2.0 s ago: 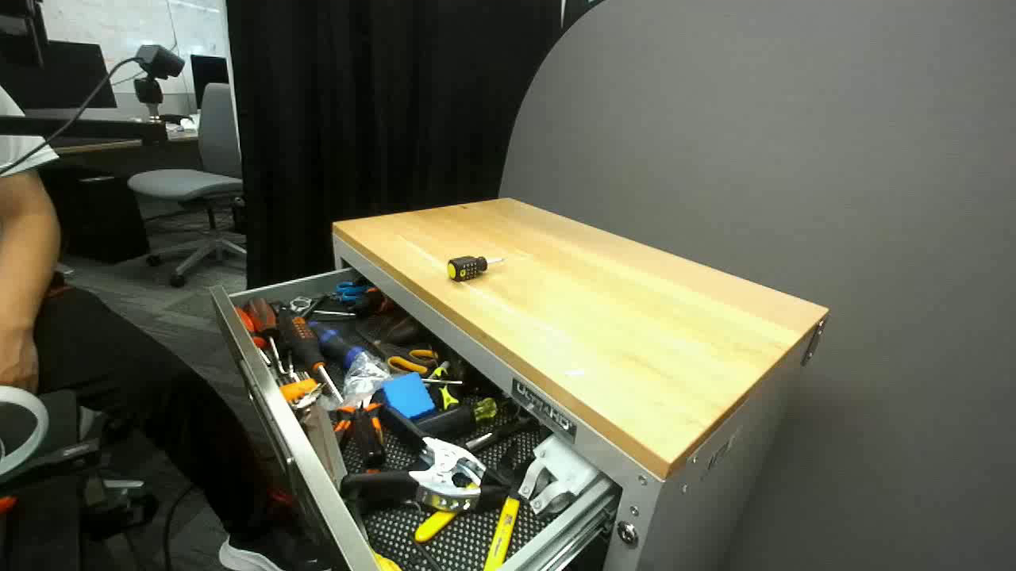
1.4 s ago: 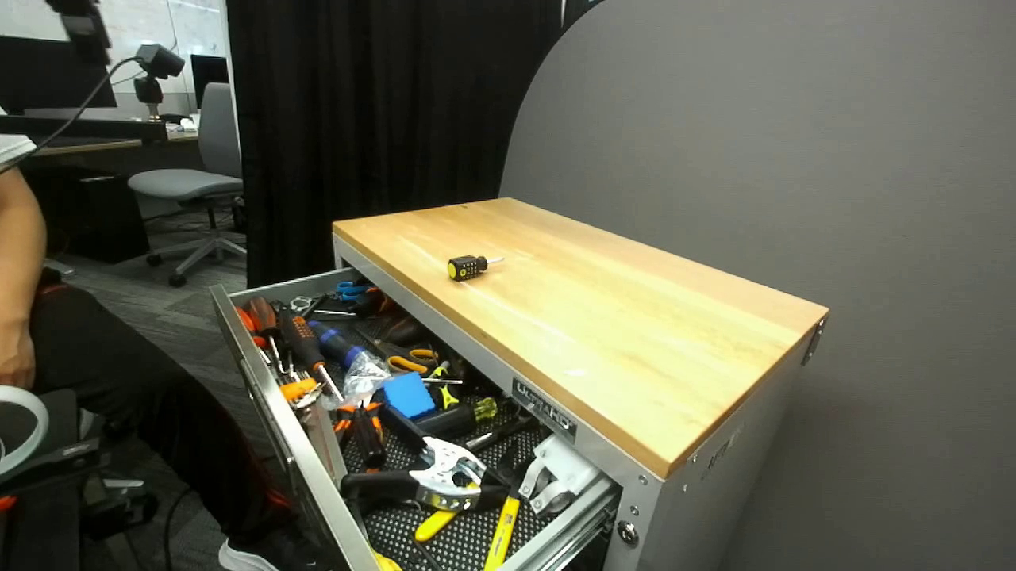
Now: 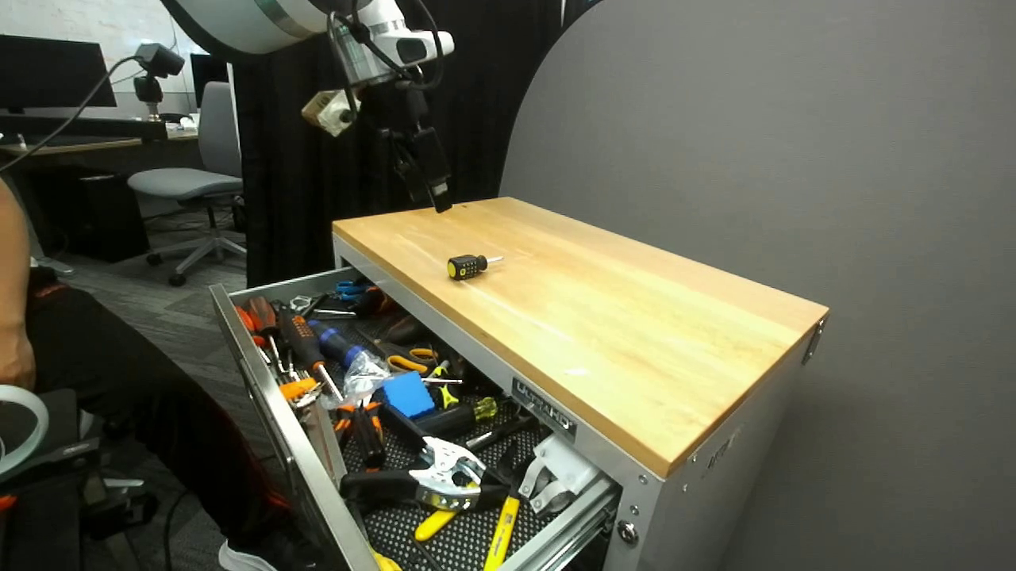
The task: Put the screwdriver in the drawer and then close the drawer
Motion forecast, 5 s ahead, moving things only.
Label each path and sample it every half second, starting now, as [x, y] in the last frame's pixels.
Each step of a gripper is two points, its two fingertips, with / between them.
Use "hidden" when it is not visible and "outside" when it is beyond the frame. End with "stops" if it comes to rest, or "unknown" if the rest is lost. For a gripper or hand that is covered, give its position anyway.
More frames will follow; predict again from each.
stubby black and yellow screwdriver: [472, 266] [472, 266] [472, 266] [472, 266] [454, 253] [397, 239] [333, 281] [312, 314] stops
gripper: [446, 210]/[422, 201] [449, 246]/[425, 235] [467, 261]/[445, 255] [470, 270]/[460, 267] [454, 255]/[446, 251] [385, 244]/[386, 240] [318, 287]/[327, 280] [302, 315]/[314, 303] [305, 306]/[328, 285] [245, 322]/[278, 298] [155, 346]/[184, 316]

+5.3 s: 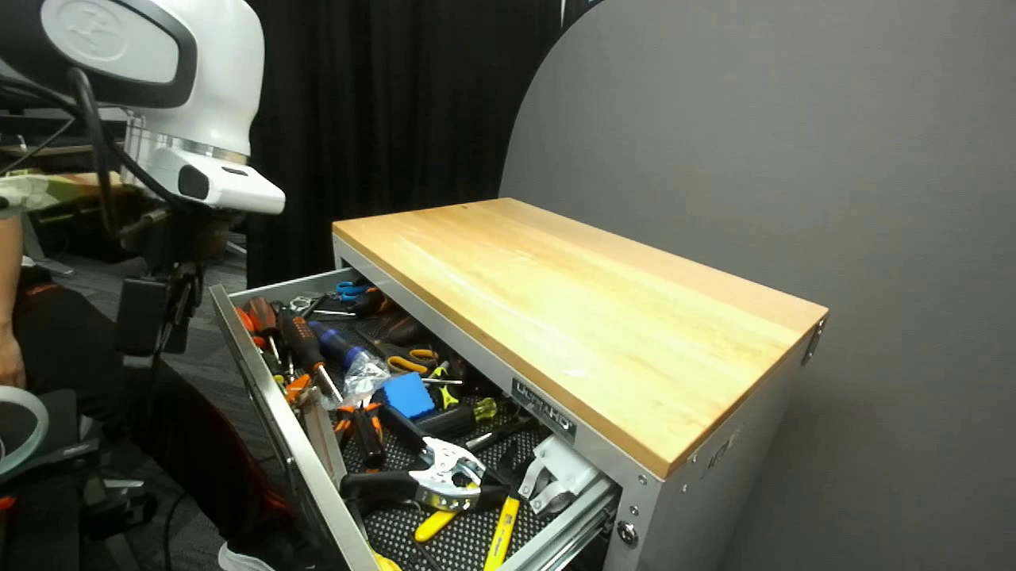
stubby black and yellow screwdriver: [310, 319] [310, 319] [310, 319] [340, 312] [367, 306] hidden hidden hidden hidden hidden hidden
metal tool drawer with black front: [405, 425] [405, 425] [405, 425] [440, 413] [474, 401] [504, 390] [515, 385] [525, 381] [533, 377] stops
gripper: [143, 388]/[172, 353] [187, 449]/[198, 427] [218, 471]/[220, 467] [268, 464]/[269, 459] [335, 427]/[335, 423] [381, 397]/[380, 394] [404, 375]/[403, 372] [417, 355]/[415, 353] [397, 338]/[394, 333] [362, 249]/[350, 238] [345, 169]/[324, 160]

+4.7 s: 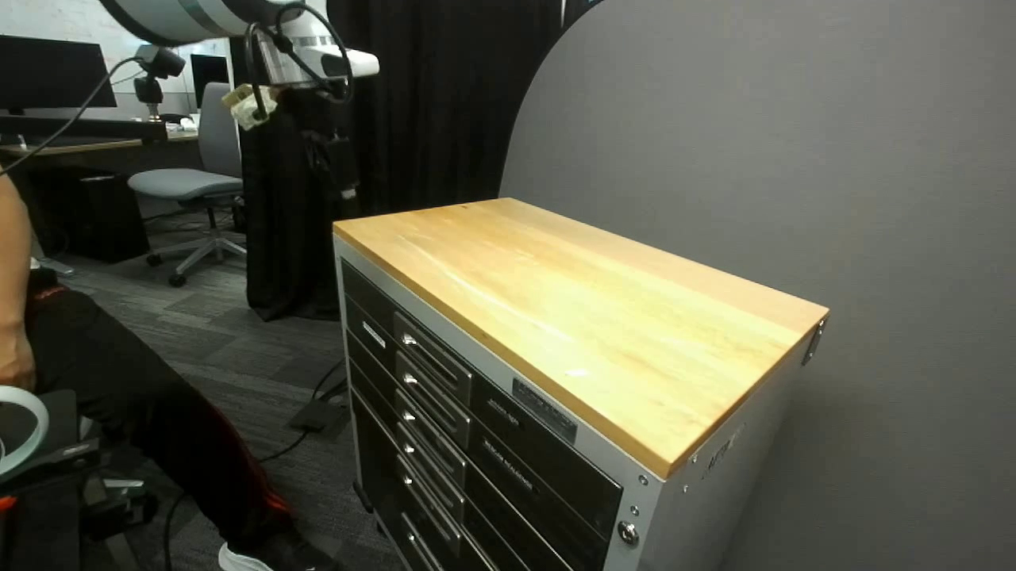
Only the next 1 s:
gripper: [354, 214]/[336, 202] [346, 152]/[326, 147] [357, 132]/[337, 130]

